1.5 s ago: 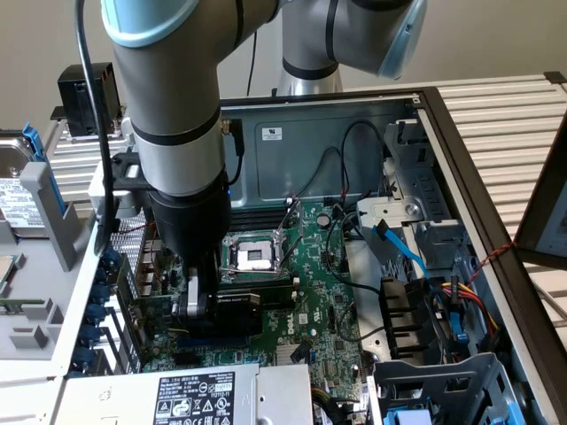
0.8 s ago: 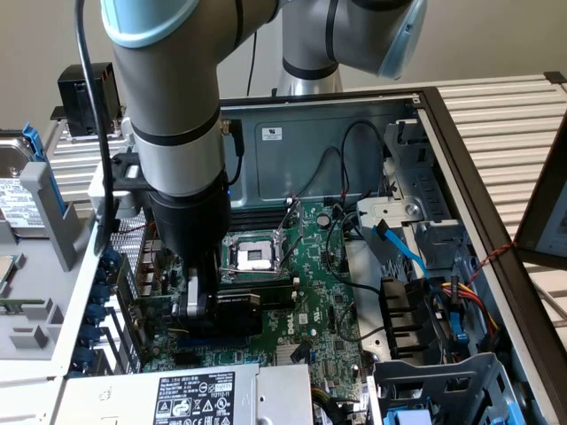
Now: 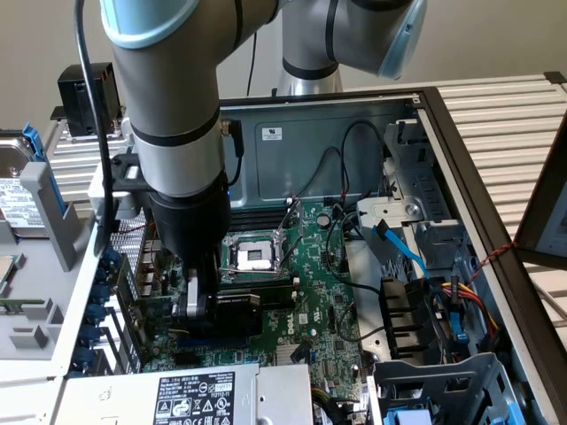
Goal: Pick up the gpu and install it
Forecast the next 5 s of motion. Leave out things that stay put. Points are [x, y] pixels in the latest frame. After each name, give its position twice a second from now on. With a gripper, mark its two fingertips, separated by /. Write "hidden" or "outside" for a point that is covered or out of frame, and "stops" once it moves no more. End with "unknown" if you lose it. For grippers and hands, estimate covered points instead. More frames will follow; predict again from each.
black two-finger gripper: [208, 327]/[209, 313] [208, 327]/[209, 314] [208, 328]/[209, 314] [208, 328]/[209, 315] [208, 328]/[209, 315] [208, 329]/[209, 316] [208, 329]/[209, 316] [208, 330]/[209, 317] [208, 330]/[209, 317] [205, 328]/[207, 308] [202, 325]/[205, 299]

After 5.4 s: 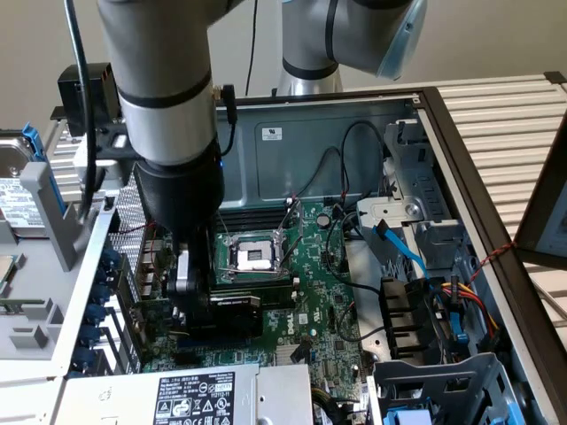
black two-finger gripper: [200, 323]/[204, 292] [196, 303]/[201, 273] [195, 293]/[199, 262] [194, 289]/[198, 259] [194, 287]/[198, 260] [195, 286]/[198, 261] [196, 279]/[198, 268] [196, 277]/[197, 271] [194, 278]/[195, 272] [190, 281]/[190, 275] [189, 285]/[190, 278]

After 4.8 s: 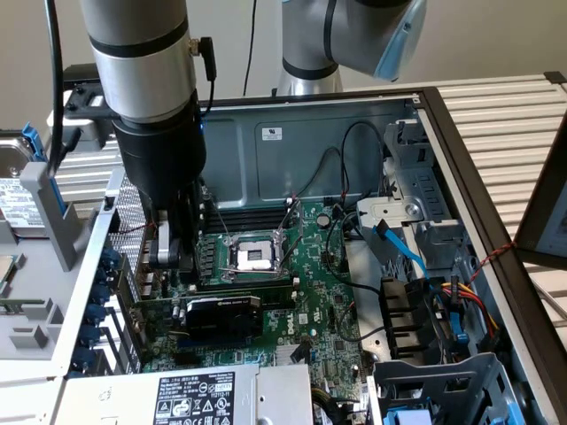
black two-finger gripper: [189, 283]/[190, 277] [189, 287]/[190, 280] [190, 290]/[191, 284] [190, 294]/[191, 288] [190, 295]/[191, 289] [191, 295]/[192, 289] [191, 295]/[192, 289] [192, 297]/[193, 291] [192, 299]/[193, 293] stops

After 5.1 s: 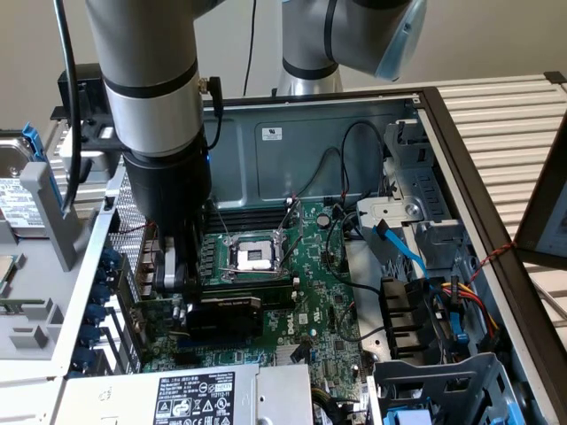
black two-finger gripper: [192, 302]/[193, 296] [192, 302]/[193, 296] [192, 301]/[193, 295] [191, 297]/[192, 290] [204, 299]/[205, 293] [213, 298]/[214, 292] [220, 295]/[221, 289] [220, 296]/[221, 290] [220, 298]/[221, 292] stops

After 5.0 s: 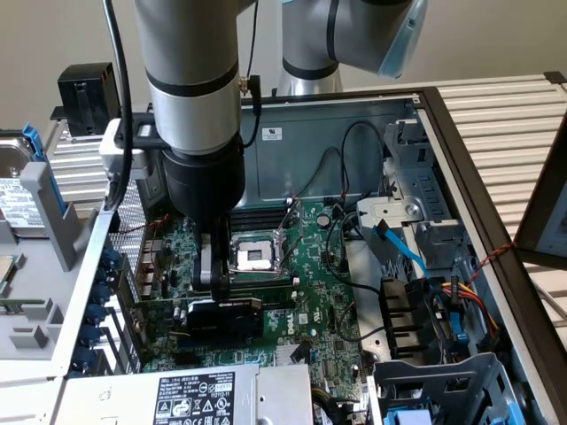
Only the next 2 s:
black two-finger gripper: [220, 301]/[221, 295] [216, 294]/[217, 288] [212, 287]/[213, 280] [208, 279]/[209, 273] [204, 272]/[204, 266]

